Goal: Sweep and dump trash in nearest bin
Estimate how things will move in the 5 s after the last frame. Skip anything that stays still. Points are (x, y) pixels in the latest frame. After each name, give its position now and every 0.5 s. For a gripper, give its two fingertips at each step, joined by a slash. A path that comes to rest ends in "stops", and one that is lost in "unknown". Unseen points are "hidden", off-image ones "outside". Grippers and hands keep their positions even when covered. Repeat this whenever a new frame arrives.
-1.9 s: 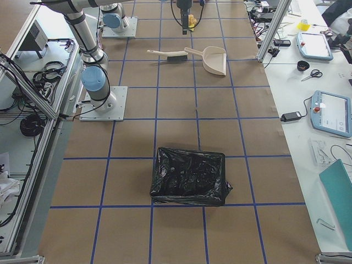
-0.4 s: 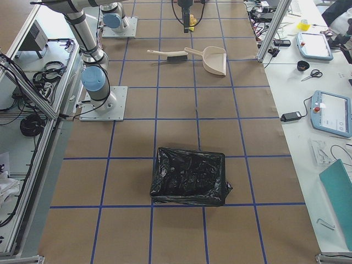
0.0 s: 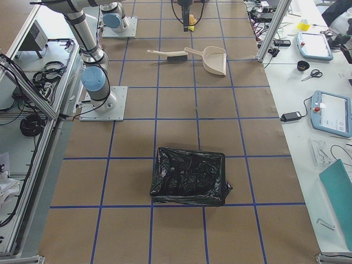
beige dustpan: (212, 59) (212, 59) (212, 59) (212, 59) (212, 59) (212, 59) (212, 59) (212, 59) (212, 60) (215, 52) (222, 30)
robot's left gripper: outside outside outside/(193, 0) (201, 3)/(201, 10) (200, 21)/(200, 29) (197, 36)/(196, 44) (194, 45)/(193, 53) (192, 49)/(190, 57) (191, 52)/(190, 56) (192, 50)/(191, 53) (207, 30)/(206, 33)
robot's right gripper: (185, 21)/(186, 32) (184, 22)/(185, 33) (179, 21)/(180, 31) (163, 26)/(165, 35) (154, 39)/(157, 48) (154, 47)/(156, 56) (155, 49)/(156, 57) (155, 51)/(156, 56) stops

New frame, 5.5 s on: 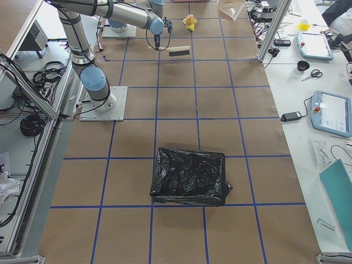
beige hand brush with black bristles: (173, 50) (172, 47) (171, 44) (171, 40) (172, 35) (173, 31) (176, 27) (178, 26) (179, 24) (182, 23) (182, 21)
beige dustpan: (230, 7) (217, 6) (204, 5) (196, 5) (194, 6) (191, 7) (191, 9) stops
yellow sponge piece: (191, 28) (191, 28) (191, 28) (191, 28) (191, 28) (191, 28) (191, 28) (191, 28) (191, 27) (192, 26) (196, 22)
robot's right gripper: (157, 49)/(157, 51) (158, 40)/(157, 42) (159, 35)/(156, 37) (162, 28)/(159, 29) (162, 22)/(160, 24) (163, 22)/(160, 23) (165, 19)/(163, 21) (166, 18)/(163, 20) (168, 17)/(166, 19) stops

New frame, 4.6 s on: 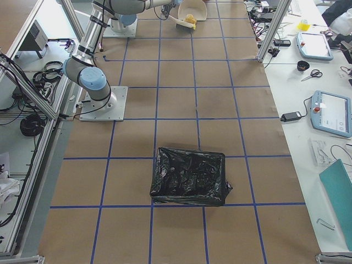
beige hand brush with black bristles: (182, 23) (182, 21) (182, 19) (184, 19) (185, 18) (185, 18) (185, 20) (185, 24) (179, 36) (174, 47) (171, 53)
yellow sponge piece: (193, 26) (196, 21) (199, 18) (200, 18) (201, 18) (202, 18) (202, 18) (202, 16) hidden hidden hidden
robot's left gripper: outside outside outside outside outside outside (194, 2)/(191, 1) (195, 1)/(191, 1) outside outside outside
robot's right gripper: (168, 17)/(167, 19) (168, 17)/(167, 19) (168, 16)/(167, 18) (171, 14)/(171, 17) (170, 14)/(170, 17) (169, 17)/(169, 20) (170, 19)/(170, 21) (168, 23)/(168, 25) (161, 35)/(161, 37) (157, 44)/(157, 47) (154, 49)/(154, 52)

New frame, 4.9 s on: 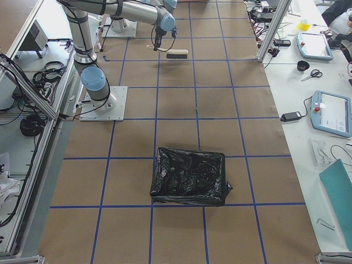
robot's right gripper: (155, 49)/(155, 51) (154, 50)/(154, 52) (154, 50)/(154, 53) (155, 50)/(155, 52) (155, 51)/(155, 53) (155, 51)/(155, 54) (155, 50)/(155, 55) (159, 46)/(158, 52) (173, 26)/(174, 34) (190, 16)/(191, 26) (198, 22)/(199, 33)

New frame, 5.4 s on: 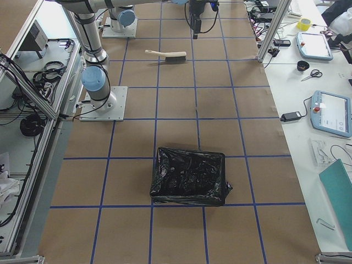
beige dustpan: hidden hidden (227, 10) (226, 29) (221, 43) (217, 53) (215, 55) (213, 56) stops
robot's left gripper: outside outside outside (205, 18)/(204, 20) (201, 34)/(201, 37) (196, 43)/(195, 46) (194, 45)/(194, 48) (193, 47)/(193, 49) (192, 46)/(192, 51) (196, 35)/(196, 42) (204, 9)/(207, 15)
robot's right gripper: (193, 29)/(196, 39) (184, 34)/(186, 44) (185, 32)/(188, 42) stops

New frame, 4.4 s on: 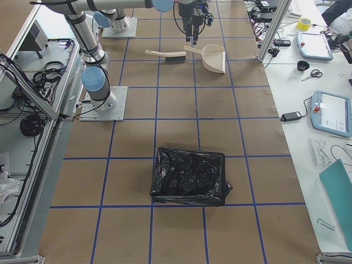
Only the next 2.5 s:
robot's left gripper: (195, 37)/(195, 45) (204, 13)/(206, 19) outside outside outside outside

